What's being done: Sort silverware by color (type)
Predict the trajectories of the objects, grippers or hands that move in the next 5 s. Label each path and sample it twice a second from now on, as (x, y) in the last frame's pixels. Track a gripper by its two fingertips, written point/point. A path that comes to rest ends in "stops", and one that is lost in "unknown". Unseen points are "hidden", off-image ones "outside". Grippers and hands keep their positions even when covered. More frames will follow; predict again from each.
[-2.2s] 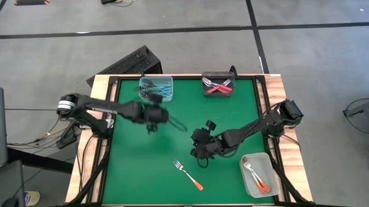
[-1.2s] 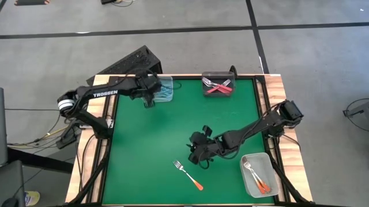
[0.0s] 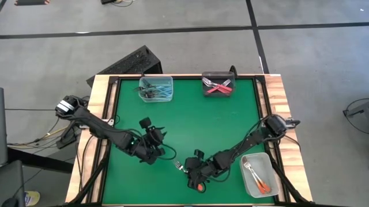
fork with orange handle: (188, 175) (195, 166) (202, 158) (225, 159) (258, 166) (256, 176) stops
robot's left gripper: (164, 127)/(166, 130) (164, 124)/(166, 127) (165, 124)/(167, 127) (164, 127)/(166, 130) (164, 126)/(166, 129) (164, 126)/(166, 129) (180, 138)/(181, 140) (186, 146)/(186, 147) (168, 133)/(168, 133) (161, 123)/(161, 123) (155, 110)/(155, 110)
robot's right gripper: (185, 174)/(186, 166) (187, 169)/(188, 165) (198, 157)/(198, 157) (236, 146)/(236, 146) (258, 163)/(259, 163) (254, 166)/(261, 161) (224, 143)/(229, 137) (191, 143)/(191, 138) (206, 130)/(206, 127) (216, 124)/(216, 122) (227, 116)/(227, 114)

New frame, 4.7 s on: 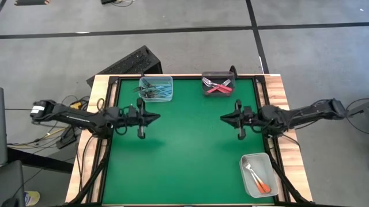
robot's left gripper: (160, 116)/(160, 116) (153, 110)/(153, 110) (145, 109)/(145, 109) (145, 113)/(145, 113) (146, 118)/(146, 118) (142, 116)/(142, 116) (144, 119)/(144, 119) stops
robot's right gripper: (220, 120)/(220, 118) (227, 118)/(227, 117) (233, 118)/(233, 116) (231, 121)/(230, 120) (230, 124)/(229, 123) (234, 123)/(233, 121) (232, 126)/(232, 124) stops

